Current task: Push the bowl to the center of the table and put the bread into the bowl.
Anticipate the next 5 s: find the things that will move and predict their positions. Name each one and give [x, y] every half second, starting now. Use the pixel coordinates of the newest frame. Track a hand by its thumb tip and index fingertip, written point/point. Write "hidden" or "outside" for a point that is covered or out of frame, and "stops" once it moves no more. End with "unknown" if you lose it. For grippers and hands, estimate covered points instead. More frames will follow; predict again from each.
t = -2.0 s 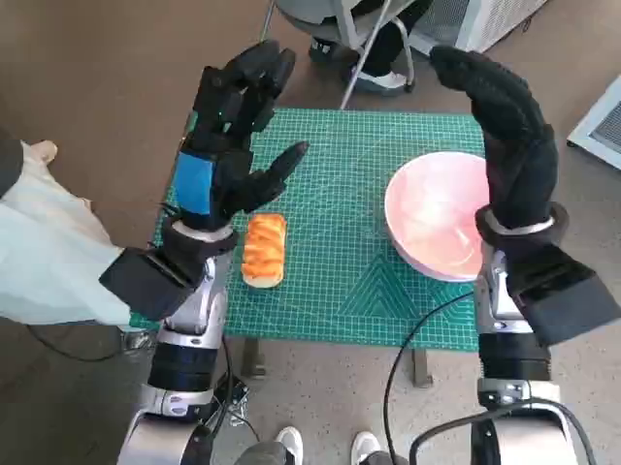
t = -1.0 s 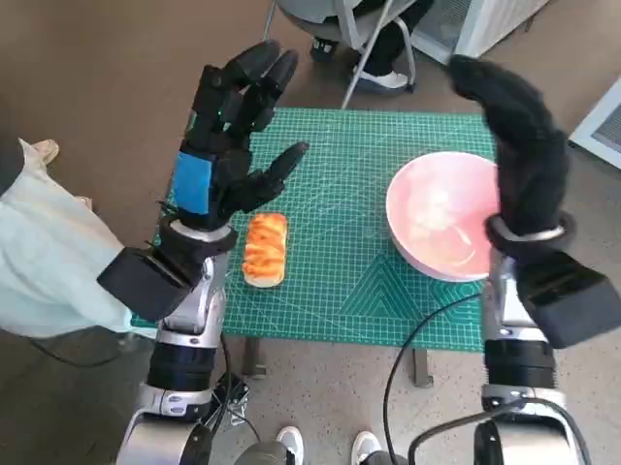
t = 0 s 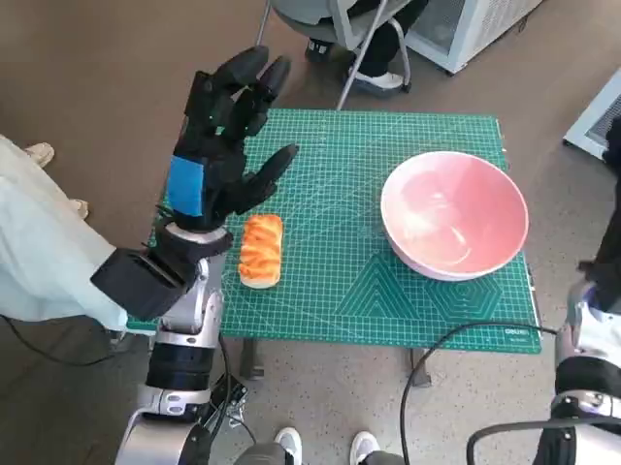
pink bowl: [457, 216] [457, 216] [445, 216] [420, 215] [400, 213] [380, 211] [368, 210] stops
hand on the left: [296, 147]/[287, 59] [294, 148]/[284, 60] [283, 153]/[272, 67] [264, 165]/[254, 83] [250, 183]/[245, 103] [236, 201]/[236, 123] [226, 217]/[238, 150] [221, 230]/[258, 185] [224, 240]/[271, 210] [232, 247]/[280, 228] [239, 255]/[289, 246]
hand on the right: [619, 174]/[611, 129] [608, 188]/[571, 171] [572, 192]/[529, 182] [542, 174]/[502, 167] [532, 151]/[490, 145] [521, 129]/[477, 122] [522, 114]/[462, 98] [538, 112]/[442, 72] [544, 119]/[434, 66] [543, 131]/[434, 75] [542, 143]/[435, 84]

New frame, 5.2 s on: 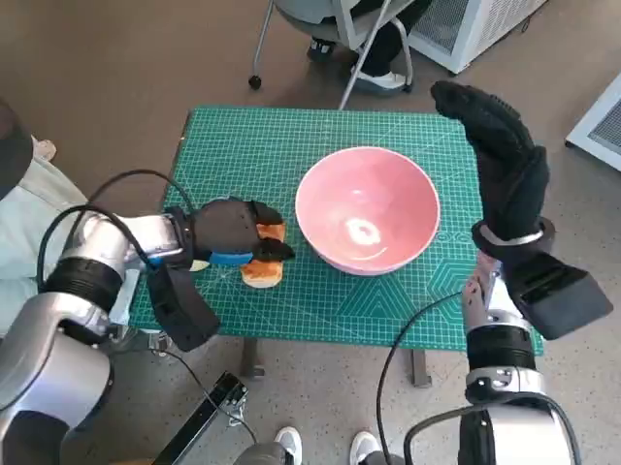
oblong striped bread: [263, 250] [259, 247] [255, 244] [244, 212] [262, 149] [324, 138] [366, 178] [347, 199] [355, 216] [362, 232] [354, 233]
hand on the left: [243, 258]/[293, 254] [238, 257]/[287, 250] [234, 255]/[280, 245] [221, 226]/[267, 207] [232, 170]/[281, 138] [292, 162]/[345, 130] [342, 193]/[394, 170] [324, 202]/[384, 172] [258, 200]/[314, 144] [192, 198]/[244, 115] [154, 231]/[196, 153]
hand on the right: [541, 148]/[435, 87] [543, 150]/[437, 89] [545, 152]/[440, 90] [546, 153]/[441, 91] [548, 152]/[442, 92] [552, 151]/[443, 92] [555, 150]/[445, 89] [561, 155]/[449, 91] [562, 156]/[451, 92] [564, 158]/[453, 93] [557, 154]/[445, 93]

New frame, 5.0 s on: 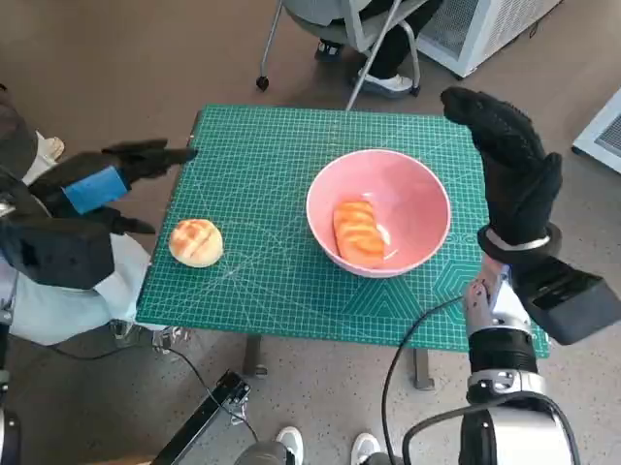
round bread bun: [190, 245] [190, 245] [190, 245] [190, 245] [195, 225] [249, 178] [326, 162] [351, 191] [360, 217] [380, 216] [393, 230]
hand on the left: [154, 231]/[196, 153] [156, 249]/[200, 179] [164, 252]/[207, 202] [173, 255]/[214, 225] [172, 235]/[219, 205] [227, 195]/[277, 157] [306, 183]/[359, 143] [330, 201]/[387, 150] [337, 214]/[398, 146] [342, 157]/[354, 58] [307, 142]/[304, 47]
hand on the right: [557, 154]/[445, 93] [552, 150]/[439, 93] [553, 151]/[440, 93] [554, 151]/[441, 93] [555, 150]/[441, 92] [553, 151]/[439, 93] [553, 150]/[440, 93] [561, 152]/[447, 92] [569, 155]/[454, 91] [573, 153]/[459, 87] [571, 146]/[455, 74]

